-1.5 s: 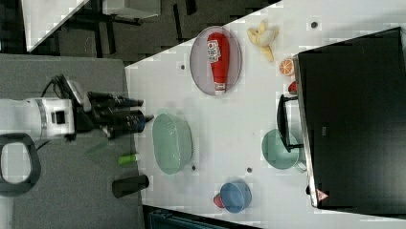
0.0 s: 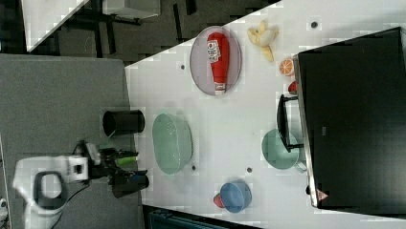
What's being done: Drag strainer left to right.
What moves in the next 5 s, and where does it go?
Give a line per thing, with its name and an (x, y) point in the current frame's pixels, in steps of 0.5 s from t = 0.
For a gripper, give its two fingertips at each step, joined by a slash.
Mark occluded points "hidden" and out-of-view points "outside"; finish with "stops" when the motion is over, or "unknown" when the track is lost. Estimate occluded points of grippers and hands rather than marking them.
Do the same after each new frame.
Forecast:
green oval strainer: (172, 144) (172, 144) (172, 144) (172, 144) (180, 142) (187, 141) (197, 140) (208, 137) (220, 137) (233, 136) (242, 136)
black two-finger gripper: (138, 153)/(148, 171) (158, 142)/(163, 162) (171, 135)/(175, 157) (177, 134)/(181, 158) (185, 131)/(189, 157) (193, 129)/(197, 155) (203, 126)/(206, 153) (215, 122)/(217, 151) (231, 120)/(232, 151) (247, 119)/(247, 151) (261, 121)/(259, 153)

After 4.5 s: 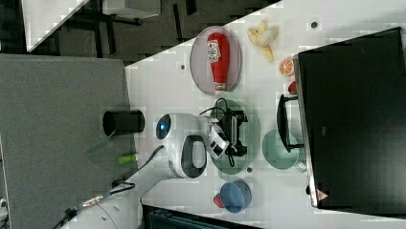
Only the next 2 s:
green oval strainer: (233, 136) (242, 136) (246, 135) stops
black two-finger gripper: (247, 119)/(247, 151) (260, 121)/(259, 153) (237, 122)/(238, 155) (185, 123)/(192, 155) (149, 124)/(161, 155)

